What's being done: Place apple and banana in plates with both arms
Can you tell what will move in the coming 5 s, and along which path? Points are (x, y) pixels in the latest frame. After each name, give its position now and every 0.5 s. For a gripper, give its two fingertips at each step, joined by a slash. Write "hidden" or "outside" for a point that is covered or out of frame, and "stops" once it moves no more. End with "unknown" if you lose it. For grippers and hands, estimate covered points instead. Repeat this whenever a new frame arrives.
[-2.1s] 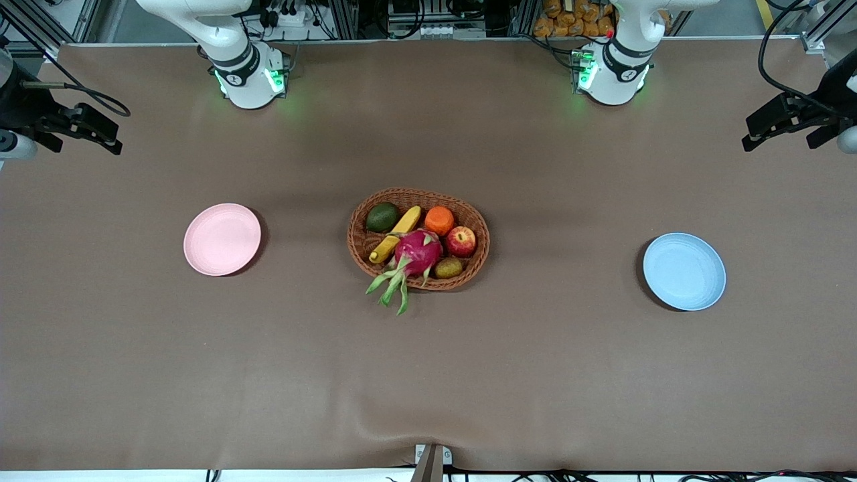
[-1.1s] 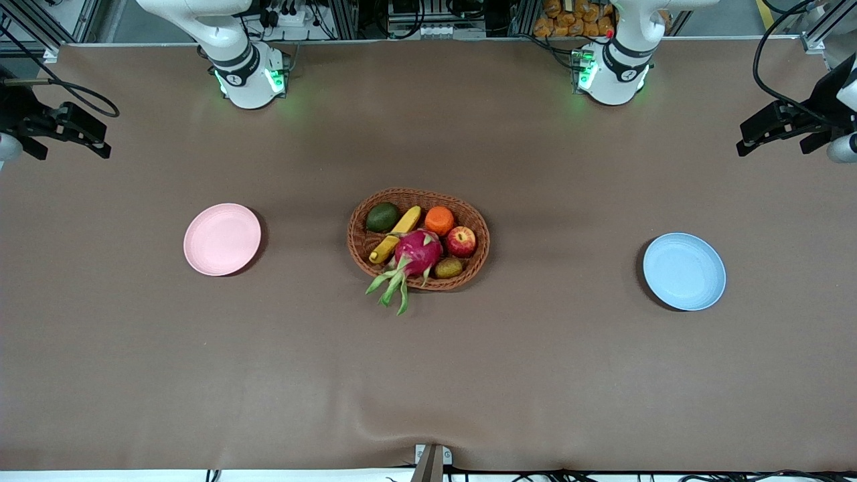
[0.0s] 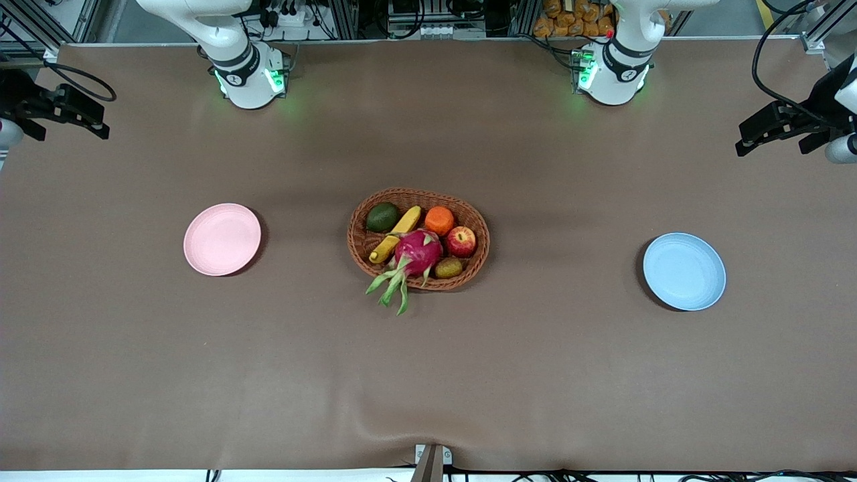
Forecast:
robot's left gripper: (740, 152)/(798, 149) (726, 161)/(782, 158) (641, 191)/(687, 196) (550, 218)/(593, 221) (492, 236)/(532, 236) (462, 238)/(500, 237) (444, 243)/(479, 241) (444, 243)/(479, 241) (443, 242)/(477, 240) (447, 243)/(473, 242) (455, 230)/(483, 228)
robot's right gripper: (47, 135)/(106, 134) (37, 124)/(98, 123) (39, 125)/(100, 123) (105, 155)/(160, 161) (167, 200)/(214, 214) (230, 215)/(269, 236) (273, 228)/(308, 251) (280, 234)/(314, 257) (283, 236)/(317, 258) (310, 241)/(341, 264) (340, 247)/(365, 267)

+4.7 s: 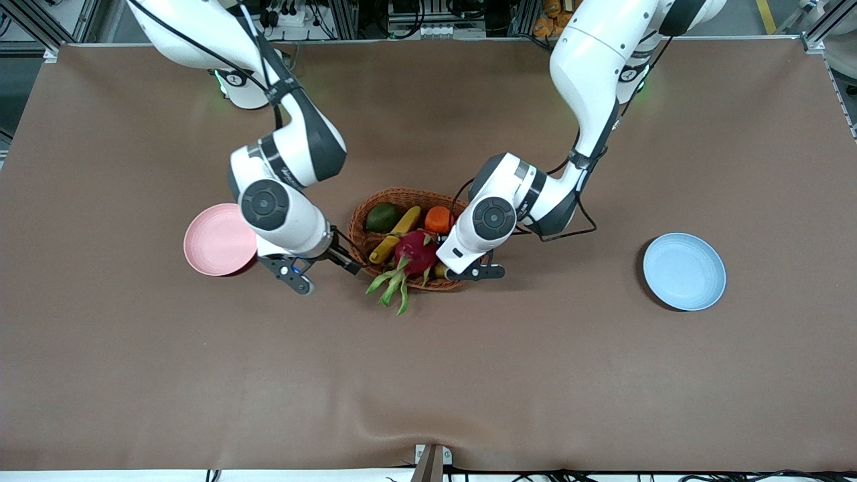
yellow banana: (395, 234) (395, 234) (395, 234) (395, 234) (397, 234) (400, 227) (363, 203) (267, 194) (231, 203) (224, 215) (226, 219)
red apple: hidden hidden (573, 233) (599, 236) (645, 243) (675, 249) (700, 254) (702, 259) (698, 260) (694, 261) (689, 261)
robot's left gripper: (447, 243)/(473, 242) (465, 227)/(493, 224) (521, 233)/(552, 229) (590, 236)/(622, 235) (635, 243)/(666, 245) (666, 247)/(696, 249) (696, 253)/(724, 257) (690, 258)/(717, 263) (689, 259)/(715, 264) (684, 259)/(710, 264) (677, 260)/(702, 265)
robot's right gripper: (323, 243)/(353, 265) (345, 249)/(369, 267) (360, 249)/(380, 263) (365, 249)/(380, 260) (373, 251)/(378, 255) (373, 248)/(378, 252) (347, 227)/(354, 230) (229, 224)/(237, 226) (191, 231)/(199, 232) (202, 242)/(209, 243) (200, 246)/(214, 248)

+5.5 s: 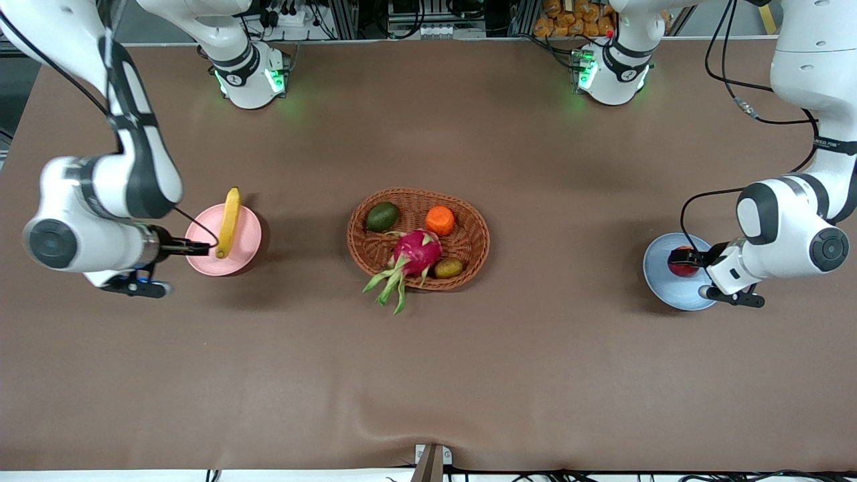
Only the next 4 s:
robot's left gripper: (673, 261)/(706, 267) (676, 263)/(713, 272) (680, 264)/(719, 274) (685, 257)/(727, 266) (711, 257)/(758, 264) (693, 210)/(743, 208) (741, 152)/(796, 147) (754, 138)/(809, 133) (749, 142)/(805, 139)
robot's right gripper: (167, 242)/(205, 247) (118, 231)/(165, 238) (61, 204)/(115, 212) (32, 143)/(91, 152) (51, 135)/(108, 137) stops

